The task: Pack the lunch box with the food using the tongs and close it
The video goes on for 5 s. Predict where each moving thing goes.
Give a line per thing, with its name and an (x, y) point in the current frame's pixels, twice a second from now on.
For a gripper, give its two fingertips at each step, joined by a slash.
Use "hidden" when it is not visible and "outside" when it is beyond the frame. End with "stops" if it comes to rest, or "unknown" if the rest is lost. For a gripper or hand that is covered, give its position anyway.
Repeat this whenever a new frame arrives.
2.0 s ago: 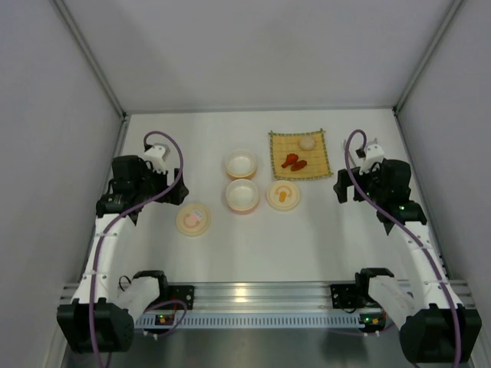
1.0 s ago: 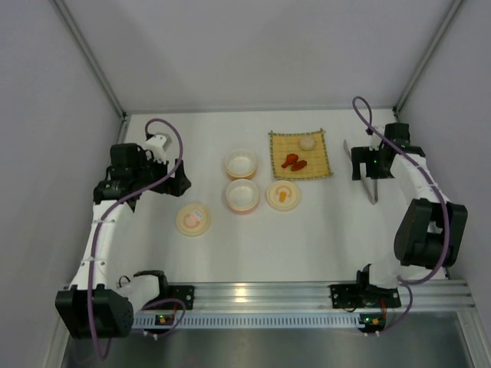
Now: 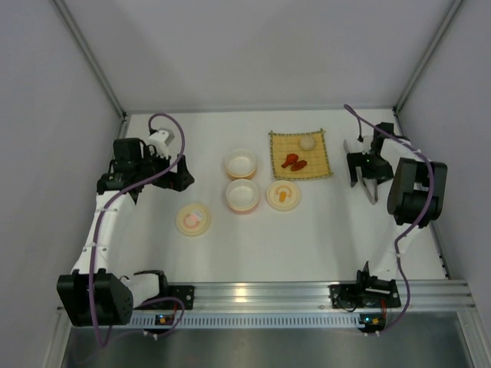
metal tongs: (366, 168) (366, 168) (367, 168) (369, 168) (367, 169) (366, 165) (367, 155) (353, 149) (328, 140) (322, 138) (321, 141)
robot's right gripper: (353, 186)/(377, 184) (357, 180)/(379, 179) (359, 180)/(378, 179) (359, 176)/(378, 175) (359, 178)/(372, 177) (360, 170)/(371, 170) (363, 161)/(372, 160) (346, 155)/(355, 154) (319, 144)/(331, 141) stops

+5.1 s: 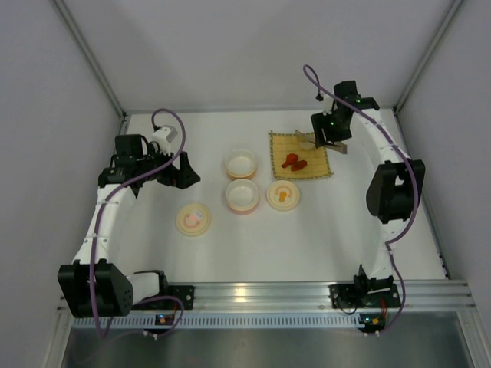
metal tongs: (321, 141) (320, 144) (320, 146) (321, 146) (317, 142) (293, 144) (270, 154) (267, 160) (265, 161) (263, 159) (274, 153)
round beige bun: (307, 143) (307, 143) (307, 142) (307, 141) (301, 138) (272, 140) (246, 153) (244, 159) (242, 162) stops
robot's left gripper: (180, 171)/(200, 178) (180, 171)/(200, 178) (180, 172)/(200, 178) (180, 172)/(200, 178) (180, 172)/(200, 178) (179, 172)/(198, 178) (169, 172)/(188, 173) stops
robot's right gripper: (316, 147)/(331, 143) (315, 149)/(331, 145) (314, 152)/(328, 148) (317, 153)/(325, 151) (320, 145)/(325, 144) (289, 150)/(293, 146) (268, 159)/(272, 155) (265, 166)/(269, 162) (263, 168)/(269, 163) (259, 169)/(268, 160) (271, 160)/(281, 151)

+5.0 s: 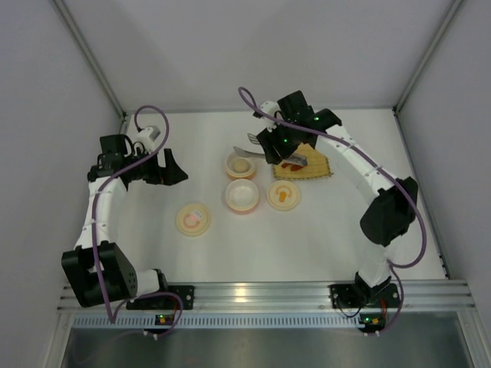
metal tongs: (271, 153) (314, 164) (312, 163) (312, 160) (304, 162) (301, 166) (297, 165) (293, 166) (292, 164) (298, 160) (300, 158)
robot's right gripper: (268, 161)/(278, 152) (311, 171)/(321, 166) (308, 170)/(320, 167) (304, 164)/(317, 163) (298, 167)/(312, 166) (295, 171)/(309, 170) (291, 172)/(304, 171) (290, 171)/(298, 170) (289, 169)/(297, 168) (297, 164)/(304, 163) (298, 162)/(305, 161)

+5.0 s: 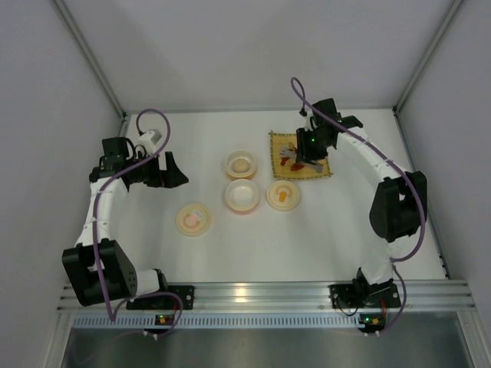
metal tongs: (300, 158) (301, 156) (276, 180) (265, 190) (263, 187) (264, 193) (263, 193) (262, 194) (286, 171) (323, 170) (327, 169)
red chicken drumstick: (287, 156) (282, 150) (251, 179) (240, 190) (239, 185) (241, 191) stops
robot's right gripper: (298, 162)/(305, 161) (297, 161)/(304, 160) (274, 186)/(280, 183) (264, 195)/(269, 191) (263, 193)/(268, 188) (263, 198)/(268, 193) (261, 199)/(267, 192) (261, 201)/(268, 193) (281, 182)/(288, 173) (323, 181)/(329, 172) (327, 178)/(332, 170)

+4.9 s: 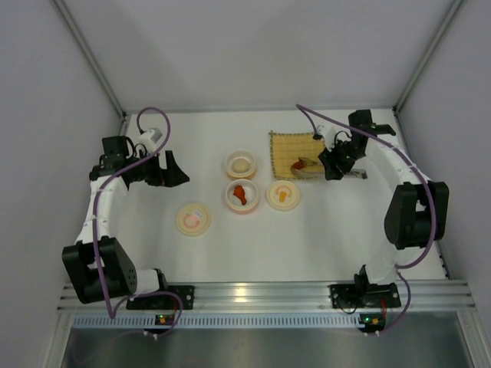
metal tongs: (327, 169) (325, 167) (327, 167) (327, 167) (326, 166) (325, 164) (325, 164) (325, 163) (321, 166) (296, 182) (284, 189)
reddish-brown chicken wing: (299, 166) (299, 166) (298, 165) (298, 164) (298, 163) (298, 163) (298, 164) (298, 162) (293, 163) (267, 180) (256, 187)
robot's right gripper: (327, 179)/(333, 170) (325, 175)/(331, 167) (326, 175)/(332, 167) (327, 173)/(332, 167) (326, 173)/(331, 166) (326, 174)/(331, 166) (327, 172)/(330, 168) (326, 169)/(329, 165) (325, 170)/(328, 167) (294, 191)/(298, 187) (277, 195)/(281, 191)

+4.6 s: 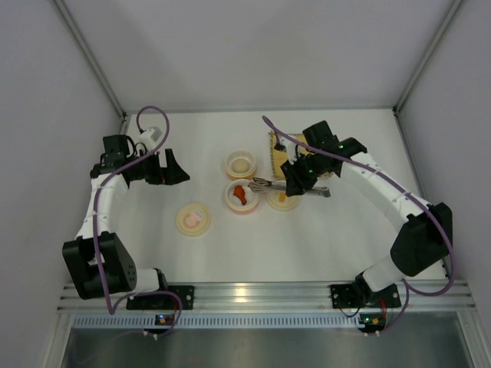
metal tongs: (288, 188) (282, 189) (277, 191) (271, 192) (272, 191) (294, 174) (338, 158) (368, 162) (366, 163) stops
reddish-brown chicken wing: (259, 186) (255, 187) (252, 187) (249, 188) (247, 192) stops
robot's left gripper: (171, 175)/(189, 176) (171, 176)/(189, 176) (172, 176)/(189, 177) (171, 176)/(189, 177) (171, 176)/(189, 177) (170, 176)/(188, 178) (169, 176)/(188, 178) (169, 175)/(187, 177) (168, 175)/(187, 177) (167, 176)/(186, 179) (164, 198)/(182, 203)
robot's right gripper: (287, 194)/(291, 190) (273, 195)/(277, 191) (271, 198)/(276, 195) (270, 197)/(275, 195) (268, 198)/(277, 193) (279, 183)/(288, 177) (346, 158)/(357, 155) (362, 168)/(375, 167) (357, 173)/(375, 172) (353, 170)/(377, 168) (336, 143)/(361, 131)

